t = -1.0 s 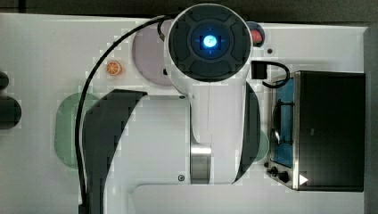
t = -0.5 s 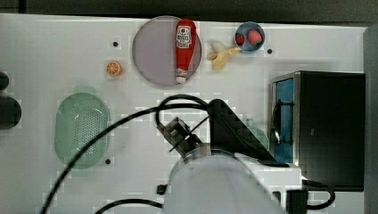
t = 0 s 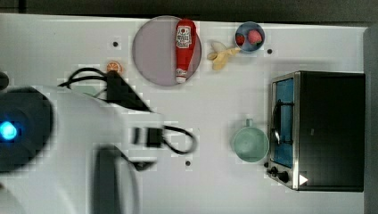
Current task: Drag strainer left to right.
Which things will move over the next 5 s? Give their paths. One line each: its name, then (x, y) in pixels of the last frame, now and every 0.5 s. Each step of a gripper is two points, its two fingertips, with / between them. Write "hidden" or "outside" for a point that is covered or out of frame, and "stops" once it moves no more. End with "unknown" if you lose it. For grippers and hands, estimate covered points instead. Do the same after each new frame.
green oval strainer: (83, 130) (83, 130) (83, 130) (85, 130) (103, 130) (106, 131) (110, 130) (116, 126) (137, 125) (163, 124) (180, 123)
gripper: (148, 151)/(121, 119) (79, 158)/(65, 128) (54, 156)/(47, 127) (91, 150)/(89, 126) (114, 139)/(117, 115) (107, 141)/(109, 117) (113, 142)/(114, 119) (129, 140)/(132, 116) (156, 143)/(158, 120) (176, 143)/(178, 120) (195, 140)/(196, 117)

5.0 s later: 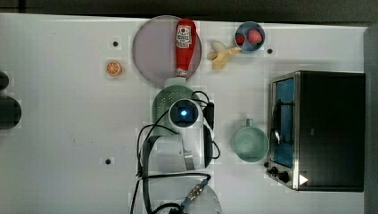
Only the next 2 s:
green oval strainer: (179, 123) (189, 122) (194, 121) stops
gripper: (193, 140)/(195, 117) (206, 140)/(208, 117) (200, 142)/(197, 118) (202, 141)/(187, 107) (219, 151)/(187, 113)

